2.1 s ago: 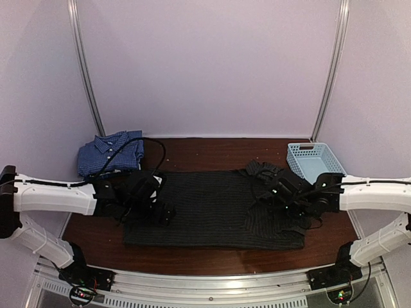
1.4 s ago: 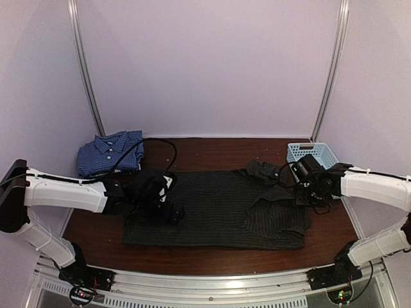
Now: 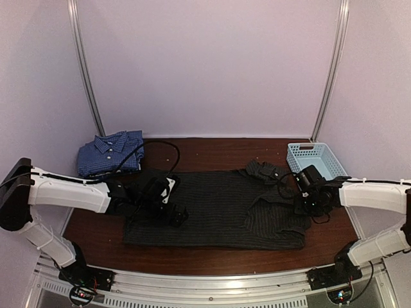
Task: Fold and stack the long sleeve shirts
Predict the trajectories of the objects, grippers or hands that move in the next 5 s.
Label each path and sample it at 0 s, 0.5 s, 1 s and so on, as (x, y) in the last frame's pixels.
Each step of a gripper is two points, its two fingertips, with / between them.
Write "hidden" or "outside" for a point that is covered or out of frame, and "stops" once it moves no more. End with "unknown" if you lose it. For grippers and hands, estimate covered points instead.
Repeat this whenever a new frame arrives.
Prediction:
left gripper: (180, 226)/(171, 224) (180, 226)/(171, 224) (180, 227)/(172, 225) (184, 225)/(175, 226) (195, 214)/(183, 224) (194, 211)/(182, 222) (193, 213)/(181, 225) (197, 215)/(184, 226) (198, 215)/(185, 226) (202, 213)/(187, 225) (218, 213)/(200, 228)
right gripper: (295, 212)/(301, 215) (294, 212)/(299, 215) (293, 211)/(297, 213) (283, 195)/(285, 198) (256, 195)/(258, 198) (231, 202)/(234, 207) (234, 207)/(239, 214) (251, 222)/(256, 229) (255, 227)/(257, 230) (245, 204)/(247, 206) (236, 191)/(237, 193)

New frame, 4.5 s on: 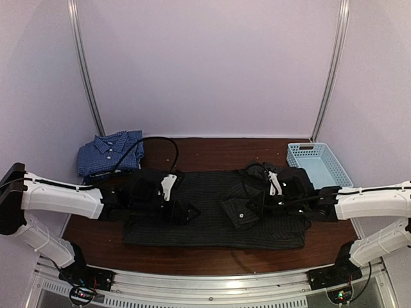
left gripper: (200, 213)/(186, 225) (218, 214)/(199, 228) (216, 209)/(208, 217) (217, 207)/(217, 211) (219, 206)/(220, 210) (217, 207)/(217, 210) (194, 213)/(193, 215) (176, 211)/(174, 214) (168, 215)/(166, 217) (165, 225)/(161, 227) (164, 228)/(157, 230)
right gripper: (246, 205)/(247, 207) (236, 191)/(238, 193) (233, 189)/(234, 192) (230, 188)/(231, 191) (231, 191)/(231, 193) (231, 194)/(234, 192) (244, 202)/(253, 212) (258, 216)/(266, 228) (266, 227)/(272, 235) stops

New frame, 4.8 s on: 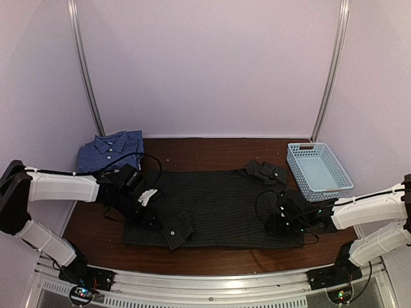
dark pinstriped long sleeve shirt: (218, 209) (218, 209) (217, 209) (217, 209) (216, 209) (216, 209) (216, 209) (216, 209) (216, 209) (219, 213) (220, 217)
left gripper: (162, 228)/(155, 229) (168, 230)/(161, 232) (164, 228)/(158, 230) (161, 227)/(156, 228) (157, 225)/(154, 227) (154, 224)/(151, 226) (153, 223)/(149, 224) (162, 214)/(154, 216) (173, 227)/(164, 229) (177, 241)/(168, 243) (172, 242)/(163, 245)
right gripper: (266, 227)/(272, 234) (266, 227)/(272, 234) (266, 227)/(272, 234) (266, 227)/(272, 234) (266, 227)/(272, 234) (266, 227)/(272, 234) (267, 224)/(273, 233) (265, 221)/(271, 231) (264, 227)/(270, 234) (266, 238)/(271, 243) (273, 212)/(278, 220)

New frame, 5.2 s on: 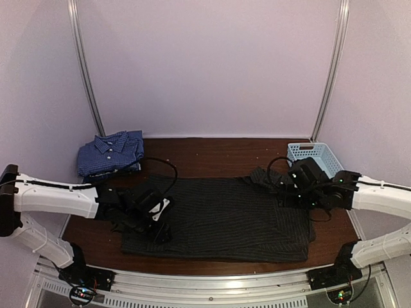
dark pinstriped long sleeve shirt: (220, 218) (220, 218) (220, 218) (220, 218) (220, 218) (220, 217) (222, 215) (224, 212) stops
left gripper: (170, 240)/(159, 244) (178, 208)/(168, 217) (178, 205)/(168, 214) (179, 205)/(169, 215) (180, 205)/(170, 215) (179, 204)/(170, 214) (161, 187)/(154, 194) (175, 167)/(166, 172) (181, 170)/(169, 174) (191, 176)/(176, 179) (235, 177)/(218, 183)
right gripper: (277, 198)/(281, 207) (276, 176)/(283, 182) (281, 184)/(289, 187) (282, 183)/(289, 186) (283, 183)/(288, 184) (285, 181)/(288, 182) (286, 153)/(287, 156) (306, 131)/(307, 134) (320, 127)/(320, 130) (304, 143)/(305, 146) (298, 147)/(299, 150)

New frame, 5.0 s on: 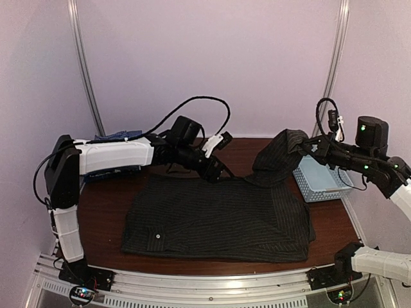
left gripper: (234, 177)/(217, 183) (245, 173)/(232, 179) (244, 176)/(228, 183) (241, 178)/(223, 186) (227, 183)/(210, 192) (211, 189)/(195, 199) (207, 193)/(192, 202) (205, 199)/(191, 208) (203, 205)/(191, 213) (201, 209)/(190, 217) (201, 209)/(190, 217)
right gripper: (299, 146)/(299, 149) (292, 162)/(292, 165) (301, 174)/(301, 178) (314, 169)/(313, 178) (272, 164)/(277, 175) (247, 186)/(253, 192) (250, 194)/(258, 194) stops

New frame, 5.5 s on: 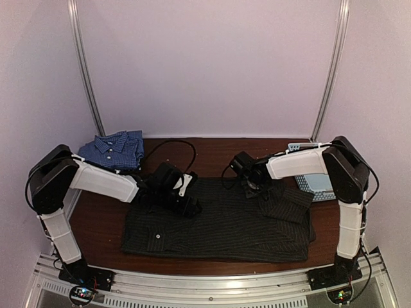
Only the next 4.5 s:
left gripper: (202, 209)/(191, 217) (202, 209)/(191, 217) (201, 210)/(190, 219) (199, 212)/(188, 220) (198, 212)/(187, 220) (197, 210)/(186, 217) (197, 207)/(186, 214) (197, 188)/(188, 195) (196, 186)/(189, 193) (194, 186)/(187, 194)
right gripper: (248, 196)/(254, 196) (251, 197)/(255, 196) (260, 190)/(264, 190) (275, 179)/(279, 179) (276, 175)/(281, 176) (259, 173)/(268, 175) (260, 180)/(268, 180) (259, 177)/(265, 176) (263, 171)/(268, 171) (270, 169)/(275, 169)

